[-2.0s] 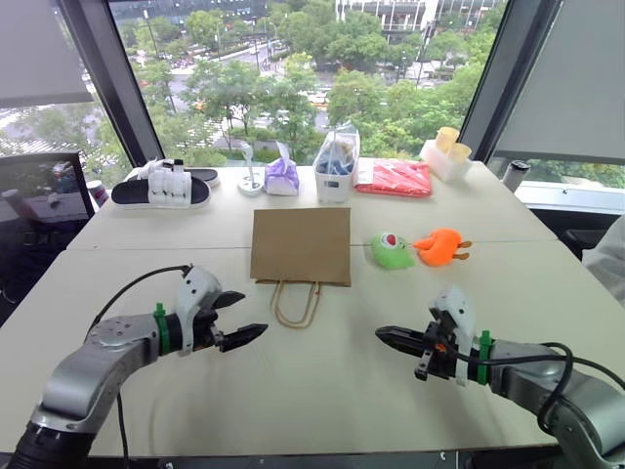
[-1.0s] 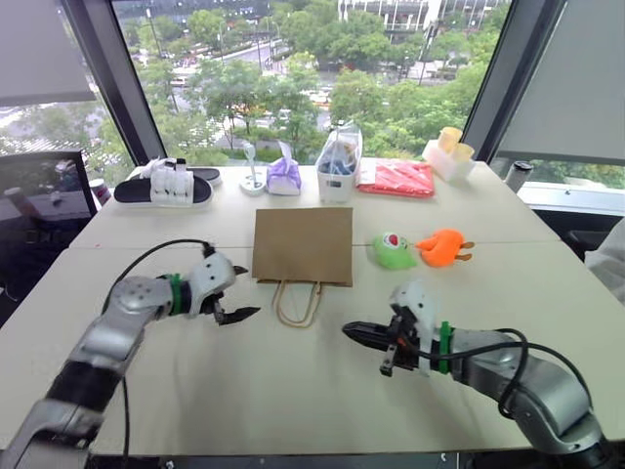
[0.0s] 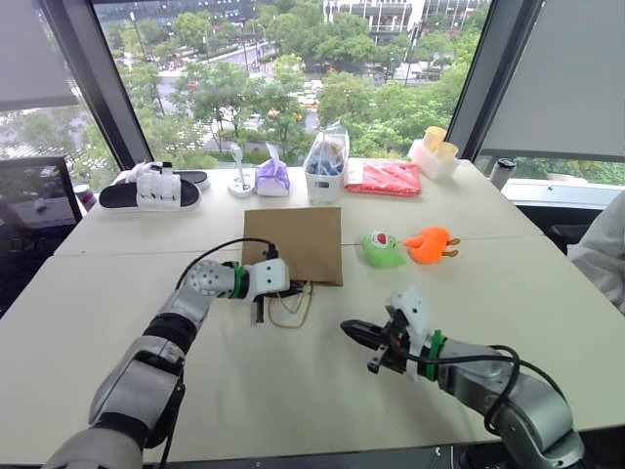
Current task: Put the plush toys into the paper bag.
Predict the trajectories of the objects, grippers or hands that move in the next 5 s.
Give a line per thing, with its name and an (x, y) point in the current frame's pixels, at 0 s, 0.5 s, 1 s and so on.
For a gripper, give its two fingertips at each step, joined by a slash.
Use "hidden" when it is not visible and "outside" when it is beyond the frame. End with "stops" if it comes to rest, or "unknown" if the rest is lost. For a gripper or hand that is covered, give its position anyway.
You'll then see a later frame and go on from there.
brown paper bag: (293, 249) (299, 253) (305, 254) (295, 263) (284, 273) (279, 278) (280, 278) (280, 278) (281, 276) stops
green plush toy: (382, 250) (376, 249) (376, 249) (373, 249) (370, 248) (369, 249) (368, 249) (366, 250) (349, 260) (332, 270) (315, 273)
orange plush toy: (430, 245) (424, 243) (424, 243) (421, 243) (418, 242) (417, 241) (417, 241) (417, 241) (420, 242) stops
left gripper: (303, 286)/(303, 290) (331, 247)/(330, 251) (331, 225)/(330, 229) (326, 209)/(325, 213) (319, 192)/(318, 197) (316, 195)/(315, 199) (318, 202)/(317, 206) (316, 207)/(315, 211) (318, 202)/(317, 206) (320, 197)/(319, 201) (324, 195)/(323, 199)
right gripper: (341, 323)/(342, 326) (321, 278)/(322, 281) (311, 272)/(311, 276) (304, 277)/(304, 281) (300, 289)/(299, 292) (309, 281)/(306, 288) (339, 255)/(330, 269) (361, 236)/(351, 255) (352, 248)/(338, 266) (342, 259)/(326, 278) (320, 265)/(304, 284)

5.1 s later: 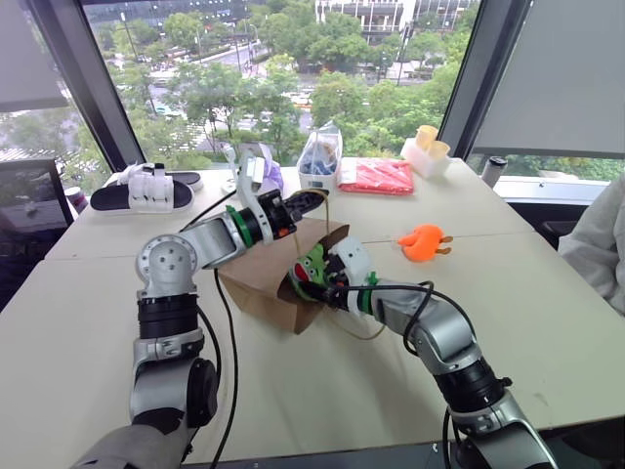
brown paper bag: (285, 274) (284, 272) (284, 274) (283, 272) (279, 271) (281, 269) (284, 268) (285, 270) (285, 269) (289, 268) (306, 265)
green plush toy: (311, 273) (295, 274) (284, 272) (283, 271) (279, 270) (280, 269) (283, 268) (283, 269) (283, 272) (283, 272) hidden
orange plush toy: (424, 243) (424, 243) (417, 241) (417, 241) (414, 230) (384, 220) (339, 250) (320, 257) (308, 263) (308, 265) (316, 262)
left gripper: (325, 194)/(324, 198) (318, 187)/(317, 191) (320, 186)/(319, 190) (315, 186)/(314, 190) (314, 182)/(313, 186) (311, 181)/(311, 185) (312, 180)/(312, 184) (314, 180)/(313, 184) (310, 178)/(309, 182) (306, 174)/(305, 178) (311, 167)/(310, 171)
right gripper: (313, 266)/(299, 284) (318, 250)/(310, 278) (421, 225)/(391, 234) (421, 238)/(399, 246) (415, 228)/(403, 236) (387, 225)/(381, 235) (342, 253)/(336, 262) (321, 257)/(314, 267) (317, 256)/(303, 271) (369, 239)/(343, 255) (373, 222)/(356, 233)

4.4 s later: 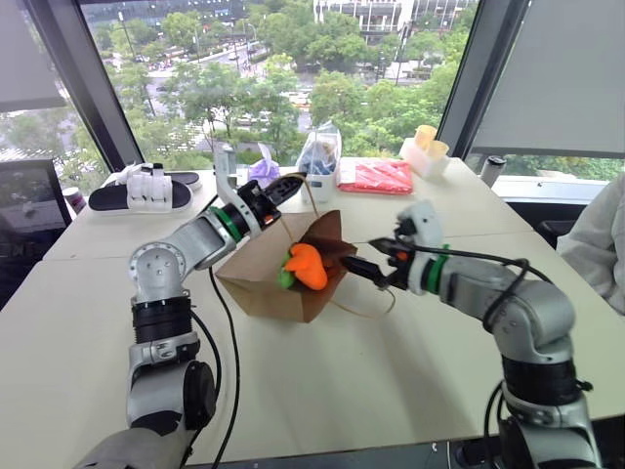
brown paper bag: (285, 269) (302, 266) (319, 263) (321, 259) (329, 262) (328, 263) (332, 263) (330, 263) (329, 263) (331, 263) (336, 265)
orange plush toy: (307, 266) (315, 262) (323, 259) (319, 252) (323, 261) (321, 263) (325, 263) (323, 263) (322, 263) (323, 263) hidden
left gripper: (305, 176)/(304, 180) (310, 169)/(309, 173) (315, 162)/(314, 166) (314, 158)/(313, 162) (314, 175)/(315, 179) (279, 176)/(282, 180) (262, 246)/(270, 253) (279, 262)/(300, 285) (270, 255)/(292, 279) (281, 259)/(305, 283) (304, 268)/(327, 295)
right gripper: (368, 242)/(340, 259) (372, 226)/(353, 237) (377, 209)/(367, 216) (385, 191)/(384, 194) (375, 213)/(373, 217) (385, 255)/(375, 259) (348, 282)/(345, 285) (327, 275)/(325, 278) (320, 274)/(319, 277) (318, 274)/(317, 277) (312, 269)/(311, 272)

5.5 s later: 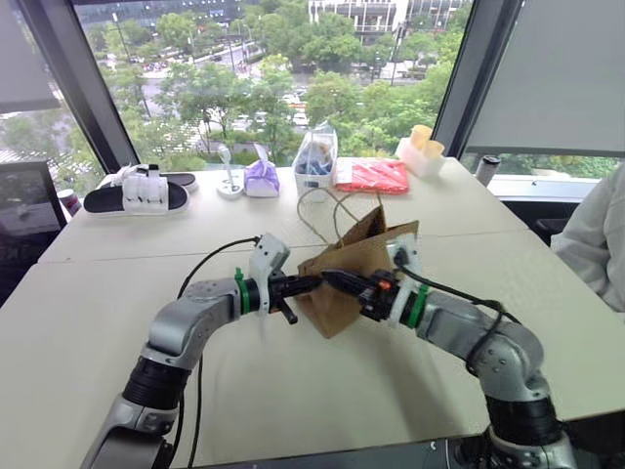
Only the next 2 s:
brown paper bag: (355, 271) (363, 285) (358, 287) (349, 286) (343, 286)
left gripper: (320, 278)/(321, 282) (321, 258)/(322, 262) (313, 267)/(315, 272) (287, 259)/(297, 291) (262, 273)/(270, 301)
right gripper: (321, 272)/(320, 275) (358, 320)/(356, 323) (360, 324)/(359, 327) (363, 325)/(362, 329) (368, 329)/(367, 332)

